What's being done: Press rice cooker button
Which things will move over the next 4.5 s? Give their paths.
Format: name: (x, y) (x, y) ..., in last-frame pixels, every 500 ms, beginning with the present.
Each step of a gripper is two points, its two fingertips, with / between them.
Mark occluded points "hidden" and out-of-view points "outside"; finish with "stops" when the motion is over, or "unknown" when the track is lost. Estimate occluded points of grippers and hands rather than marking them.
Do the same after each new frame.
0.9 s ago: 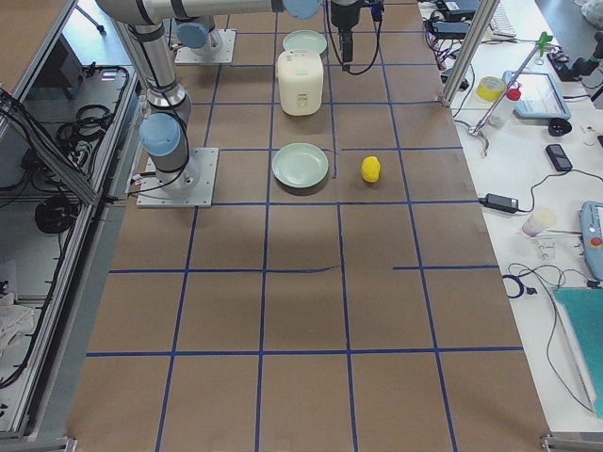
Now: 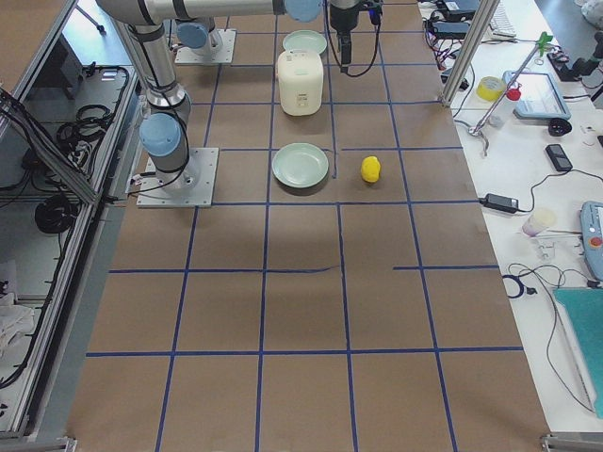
cream rice cooker: (301, 83) (301, 83) (301, 83) (301, 83) (301, 83) (300, 77) (300, 71) (300, 64) stops
black gripper: (345, 73)/(345, 71) (342, 70)/(342, 68) (329, 66)/(329, 65) (316, 67)/(316, 65) (303, 69)/(303, 67) (311, 64)/(311, 62) (319, 58)/(319, 56) (328, 53)/(328, 51) (334, 58)/(334, 56) (340, 63)/(340, 61)

